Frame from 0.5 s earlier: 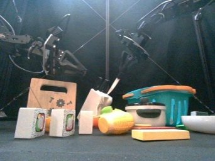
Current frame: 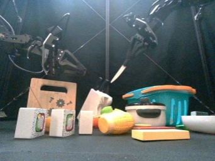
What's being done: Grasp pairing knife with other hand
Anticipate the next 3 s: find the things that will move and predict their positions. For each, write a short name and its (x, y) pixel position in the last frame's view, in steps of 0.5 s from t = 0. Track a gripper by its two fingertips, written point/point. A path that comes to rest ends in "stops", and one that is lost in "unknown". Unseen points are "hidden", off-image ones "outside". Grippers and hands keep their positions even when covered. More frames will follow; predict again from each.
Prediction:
paring knife with black handle: (121, 69) (128, 63) (134, 57) (129, 59) (124, 62) (122, 65) (119, 67)
left gripper: (84, 75)/(86, 71) (84, 71)/(86, 68) (85, 68)/(86, 65) (89, 70)/(90, 67) (96, 78)/(98, 75) (99, 82)/(101, 78) (99, 83)/(102, 79)
right gripper: (124, 62)/(127, 63) (133, 55)/(136, 57) (142, 49)/(145, 51) (139, 49)/(142, 53) (135, 51)/(138, 55) (133, 53)/(135, 57) (129, 55)/(132, 60)

